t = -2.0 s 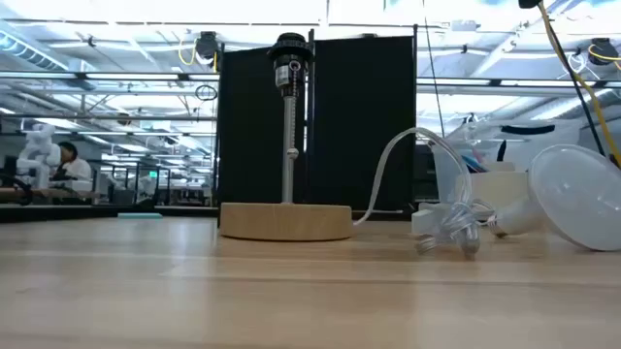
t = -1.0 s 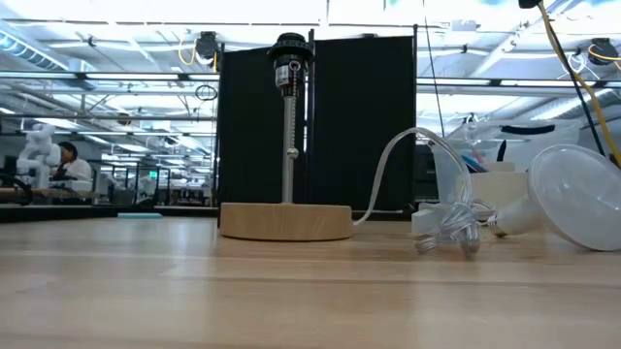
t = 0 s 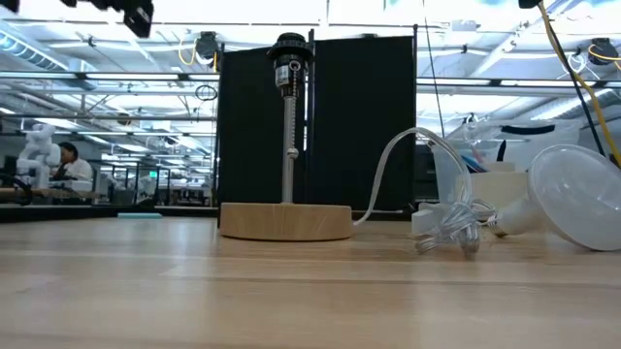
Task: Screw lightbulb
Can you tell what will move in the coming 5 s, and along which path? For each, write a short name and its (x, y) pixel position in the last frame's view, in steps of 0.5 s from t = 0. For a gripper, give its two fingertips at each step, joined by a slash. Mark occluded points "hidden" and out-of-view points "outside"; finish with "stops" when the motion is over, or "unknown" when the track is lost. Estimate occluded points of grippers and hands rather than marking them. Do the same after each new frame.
left gripper: outside (173, 20)/(172, 25) (173, 34)/(172, 39) outside outside outside outside (444, 9)/(440, 19) (461, 34)/(458, 42) (475, 71)/(473, 86) (494, 45)/(496, 60)
right gripper: outside outside (446, 8)/(447, 13) (436, 17)/(437, 23) (426, 26)/(427, 32) (429, 26)/(430, 32) (438, 9)/(439, 15) outside outside outside outside

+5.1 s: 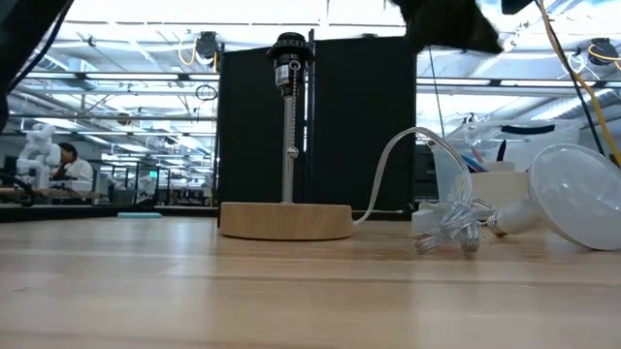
right gripper: outside (465, 3)/(468, 8) (464, 21)/(464, 32) (462, 54)/(460, 74) (465, 100)/(473, 119) (481, 132)/(492, 146) (489, 143)/(504, 156) (498, 153)/(516, 167) (506, 193)/(526, 201) (511, 220)/(530, 220) (516, 228)/(533, 226)

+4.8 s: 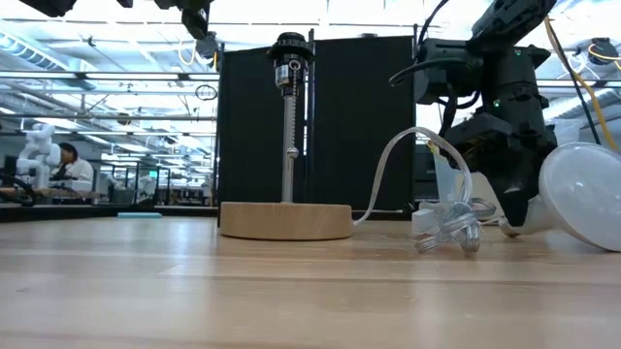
white flood lightbulb: (577, 200) (578, 198) (578, 197) (528, 171) (441, 98) (424, 77) (421, 73) (423, 74) (427, 77) (423, 65) (413, 43)
lamp with round wooden base: (288, 163) (288, 163) (288, 163) (288, 163) (288, 163) (288, 163) (291, 163) (309, 163) (338, 164) (349, 165) (349, 165)
left gripper: outside outside outside outside (252, 0)/(249, 4) (246, 89)/(242, 93) (235, 170)/(236, 169) (251, 189)/(254, 186) (285, 168)/(287, 165) (304, 123)/(305, 121) (313, 62)/(313, 62)
right gripper: (516, 227)/(533, 225) (516, 229)/(533, 228) (515, 230)/(533, 232) (465, 190)/(482, 192) (390, 107)/(407, 111) (376, 78)/(390, 84) (374, 71)/(387, 79) (376, 73)/(389, 80) (381, 77)/(392, 83) (377, 63)/(385, 70) (369, 37)/(373, 46)

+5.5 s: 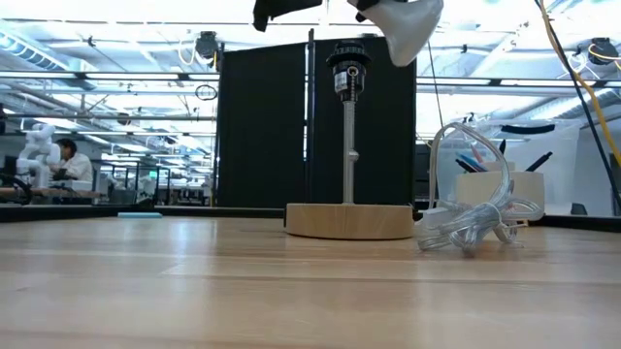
white flood lightbulb: (403, 21) (406, 16) (400, 24) (394, 31) (387, 39) (383, 37) (381, 37) (380, 37) (382, 35) (387, 30) (392, 24)
left gripper: (322, 1)/(320, 4) (338, 2)/(336, 5) (344, 7)/(342, 10) (348, 15)/(346, 17) (345, 24)/(343, 27) (344, 22)/(343, 25) (343, 22)/(341, 24) (347, 16)/(344, 27) (357, 8)/(350, 32) (362, 6)/(354, 29) (363, 2)/(357, 24)
right gripper: (360, 11)/(360, 21) (361, 4)/(360, 15) (358, 11)/(357, 21) (354, 20)/(355, 27) (347, 32)/(353, 34) (344, 32)/(351, 34) (343, 34)/(350, 35) (342, 36)/(350, 35) (344, 36)/(351, 35) (348, 32)/(354, 31) (350, 23)/(357, 25)

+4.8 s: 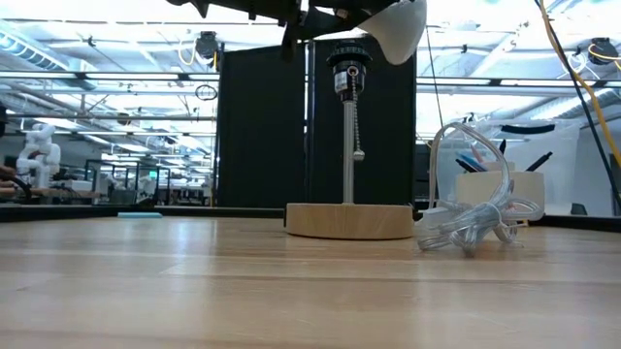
white flood lightbulb: (390, 26) (394, 25) (397, 24) (399, 18) (400, 14) (402, 3) hidden hidden hidden hidden hidden
left gripper: (363, 3)/(356, 26) (364, 5)/(357, 26) (366, 7)/(358, 28) (367, 1)/(360, 23) (368, 0)/(362, 20) (362, 0)/(357, 4) outside outside outside outside outside
right gripper: (349, 27)/(356, 27) (356, 16)/(363, 23) (368, 8)/(373, 20) (377, 3)/(379, 16) (380, 0)/(382, 10) outside outside outside outside outside outside

